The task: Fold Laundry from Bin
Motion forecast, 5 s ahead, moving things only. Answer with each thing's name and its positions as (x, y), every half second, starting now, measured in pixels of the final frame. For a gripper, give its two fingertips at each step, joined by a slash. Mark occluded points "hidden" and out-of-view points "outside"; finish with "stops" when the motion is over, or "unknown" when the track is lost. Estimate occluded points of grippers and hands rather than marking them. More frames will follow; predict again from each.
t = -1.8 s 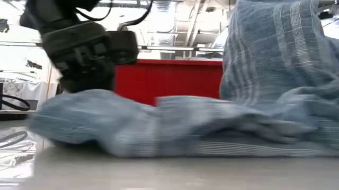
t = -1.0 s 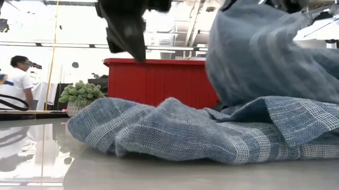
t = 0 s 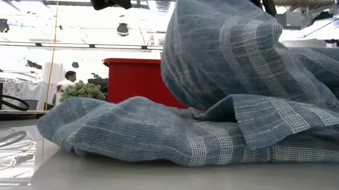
blue striped shirt: (222, 100) (209, 99) (177, 95) (177, 95) (177, 95) (181, 95) (187, 95) (193, 95) (210, 98) (225, 103) (225, 105)
robot's left gripper: (130, 7)/(130, 7) (131, 8)/(131, 8) outside (88, 40)/(88, 40) (62, 73)/(84, 53) (66, 108)/(92, 87) (95, 116)/(119, 90) (129, 74)/(130, 73) (164, 52)/(164, 52) (173, 63)/(173, 63) (187, 55)/(187, 55)
robot's right gripper: outside/(185, 1) outside/(184, 16) (188, 18)/(201, 38) (223, 33)/(237, 49) (223, 31)/(241, 52) (223, 31)/(241, 52) (223, 32)/(241, 52) (224, 34)/(243, 54) (237, 41)/(257, 58) (248, 45)/(268, 61) (289, 61)/(311, 68)

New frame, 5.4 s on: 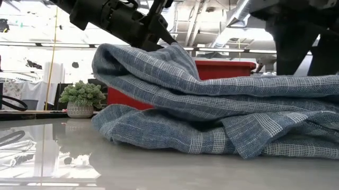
blue striped shirt: (225, 106) (228, 107) (228, 107) (227, 108) (226, 108) (226, 108) (227, 110) (228, 111) (231, 111) (233, 111) (235, 111)
robot's left gripper: (187, 55)/(187, 55) (187, 55)/(187, 55) (186, 57)/(186, 57) (183, 62)/(183, 62) (190, 49)/(190, 49) (185, 59)/(185, 59) (184, 63)/(184, 63) (200, 77)/(200, 77) (204, 72)/(209, 63) (183, 105)/(195, 86) (164, 111)/(175, 94)
robot's right gripper: (274, 91)/(301, 99) (277, 114)/(305, 121) (285, 117)/(286, 117) (241, 106)/(242, 106) (271, 77)/(273, 79) (294, 70)/(309, 82) (276, 49)/(297, 69) (247, 64)/(261, 74) (277, 97)/(286, 101) (283, 99)/(291, 103) (287, 104)/(296, 107)

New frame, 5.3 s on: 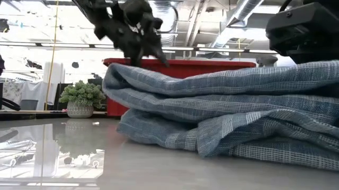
robot's left gripper: (160, 80)/(168, 65) (176, 14)/outside (202, 66)/(204, 37) (195, 140)/(201, 125) (195, 139)/(202, 124) (194, 139)/(202, 123) (198, 131)/(205, 110) (201, 125)/(210, 102) (207, 112)/(217, 86) (211, 104)/(219, 78) (211, 104)/(219, 77)
robot's right gripper: (301, 119)/(310, 121) (275, 85)/(282, 90) (249, 68)/(253, 74) (258, 149)/(263, 152) (284, 39)/(293, 51) outside (329, 42)/outside (301, 55)/(324, 79) outside outside (335, 118)/outside

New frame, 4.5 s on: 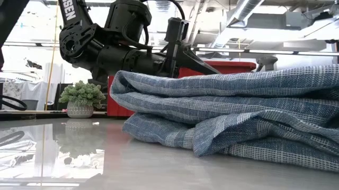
blue striped shirt: (239, 113) (239, 114) (239, 112) (243, 92) (247, 73) (249, 58) (246, 46) (228, 51) (204, 59) (205, 87) (246, 79)
robot's left gripper: (211, 104)/(219, 78) (211, 104)/(219, 77) (210, 104)/(219, 79) (210, 104)/(219, 79) (219, 78)/(222, 52) (223, 49)/(221, 29) (233, 15)/outside (217, 19)/(213, 1) (174, 25)/(171, 10) (157, 44)/(156, 29) (161, 42)/(160, 26)
robot's right gripper: outside (335, 118)/outside (284, 130)/(319, 158) (273, 131)/(275, 133) (223, 54)/(225, 56) (222, 42)/(223, 43) (209, 29)/(210, 30) (201, 34)/(202, 35) (209, 41)/(210, 42) (208, 56)/(209, 57) (276, 64)/(278, 64)

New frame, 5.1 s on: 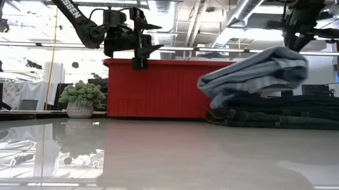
blue striped shirt: (255, 75) (279, 85) (284, 88) stops
robot's left gripper: (162, 42)/(161, 26) (166, 50)/(166, 34) (167, 47)/(166, 31) (166, 49)/(166, 33) (165, 33)/(162, 18) outside (177, 34)/(180, 27) (177, 62)/(181, 59) (185, 78)/(190, 78) (176, 84)/(177, 84) (167, 22)/(167, 22)
robot's right gripper: (284, 66)/(286, 67) (295, 80)/(306, 77) (279, 69)/(297, 66) (292, 90)/(294, 90) (270, 83)/(274, 84) (239, 26)/(242, 28) (248, 32)/(253, 33) (251, 35)/(256, 36) (245, 38)/(251, 39) (238, 48)/(243, 49) (232, 48)/(237, 48)

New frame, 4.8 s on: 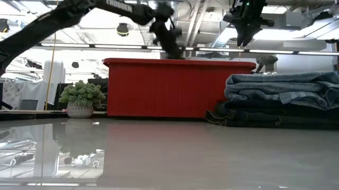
plain gray-blue garment: hidden (164, 45) (148, 42) (143, 42) (153, 44) (184, 47) (219, 47) (254, 46) (275, 56) (275, 65) (275, 53)
black garment: hidden (162, 25) (149, 29) (153, 31) (155, 33) hidden hidden hidden hidden hidden hidden
robot's left gripper: (174, 54)/(174, 54) outside outside outside outside (149, 28)/(152, 29) (144, 11)/(149, 14) outside outside outside outside
robot's right gripper: (236, 49)/(242, 49) (214, 42)/(218, 43) (175, 48)/(181, 48) (165, 62)/(171, 61) (182, 54)/(183, 54) (205, 21)/(205, 21) outside outside outside outside outside

